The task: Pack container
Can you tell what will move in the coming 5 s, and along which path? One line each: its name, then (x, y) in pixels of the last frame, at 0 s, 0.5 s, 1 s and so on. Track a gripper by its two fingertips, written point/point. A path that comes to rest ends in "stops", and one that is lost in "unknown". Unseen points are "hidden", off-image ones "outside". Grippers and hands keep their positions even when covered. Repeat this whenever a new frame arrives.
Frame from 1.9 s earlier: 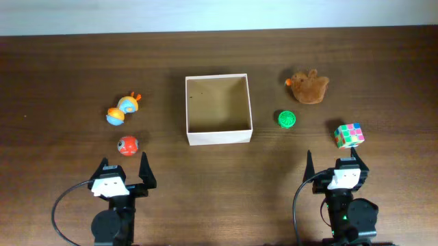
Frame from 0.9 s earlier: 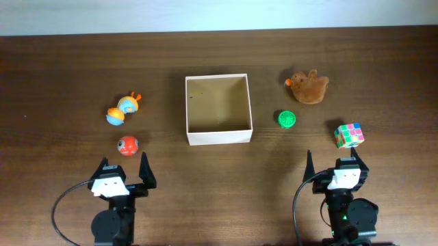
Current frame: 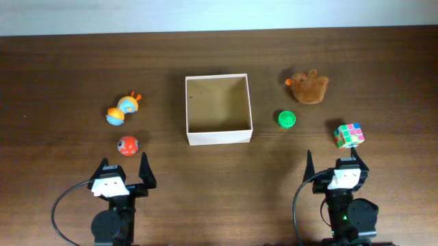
robot's right gripper: (310, 151)/(347, 149) (308, 149)/(345, 146) (318, 147)/(358, 143) (305, 111)/(343, 106) (288, 105)/(319, 106) (337, 110)/(359, 136) (336, 120)/(353, 149) (347, 110)/(358, 140) (342, 120)/(353, 148) (344, 125)/(354, 146) (345, 127)/(354, 144)

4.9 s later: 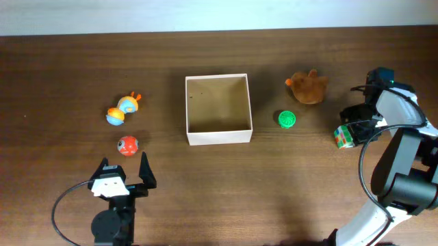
multicolored puzzle cube: (348, 135) (346, 136) (339, 133) (332, 129) (325, 123) (318, 116) (293, 108) (243, 99) hidden hidden hidden
robot's right gripper: (345, 126)/(354, 144) (340, 129)/(352, 143) (326, 130)/(345, 139) (320, 130)/(338, 134) (320, 127)/(335, 131) (314, 123)/(328, 127) (297, 101)/(306, 102) (243, 100)/(248, 95) (210, 97)/(223, 92) (225, 86)/(241, 84) (227, 95)/(242, 94)

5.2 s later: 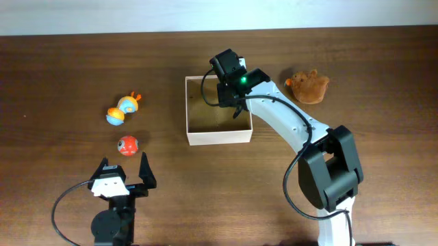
robot's right gripper: (227, 96)/(242, 94) (222, 94)/(245, 92) (218, 97)/(229, 94) (211, 95)/(219, 91) (211, 99)/(219, 95) (214, 97)/(222, 93) (219, 95)/(226, 91) (217, 98)/(225, 93) (202, 110)/(211, 103) (229, 75)/(243, 71) (297, 59)/(312, 60)

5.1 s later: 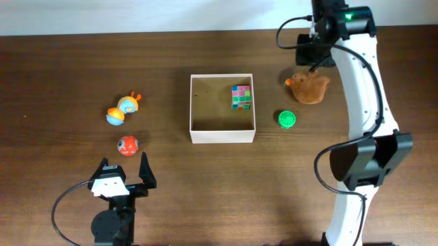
brown plush animal: (309, 87) (309, 87) (309, 87) (309, 87) (309, 87) (309, 87) (310, 84) (311, 80) (310, 68) (287, 63) (240, 76)
robot's right gripper: (301, 60)/(316, 61) (302, 69)/(317, 71) (308, 64)/(322, 66) (305, 70)/(319, 72) (310, 74)/(311, 74) (311, 74)/(311, 74) (311, 76)/(311, 76) (314, 69)/(314, 69) (313, 53)/(313, 53) (283, 50)/(283, 50) (234, 66)/(234, 66)

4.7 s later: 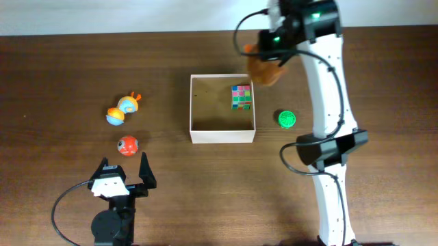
brown plush animal: (265, 66) (223, 83) (213, 85) (211, 95) (212, 98) (213, 101) (214, 103) (214, 102) (214, 96) stops
robot's right gripper: (261, 55)/(261, 55) (223, 70)/(223, 70) (211, 75)/(211, 75) (208, 85)/(209, 85) (199, 97)/(220, 77) (213, 108)/(214, 108) (215, 119)/(215, 119) (219, 113)/(219, 113) (221, 103)/(221, 103) (220, 99)/(220, 99) (219, 102)/(225, 96)

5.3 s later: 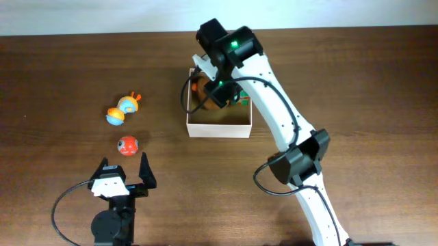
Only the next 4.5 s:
round green toy: hidden (287, 120) (287, 120) (287, 120) (287, 120) (287, 120) (287, 120) (290, 120) (291, 119) (285, 102)
robot's right gripper: (216, 101)/(231, 89) (235, 81)/(255, 74) (274, 99)/(299, 93) (287, 105)/(314, 108) (279, 108)/(303, 111) (276, 115)/(299, 117) (278, 118)/(296, 120) (282, 119)/(295, 120) (284, 119)/(296, 119) (277, 101)/(290, 100)

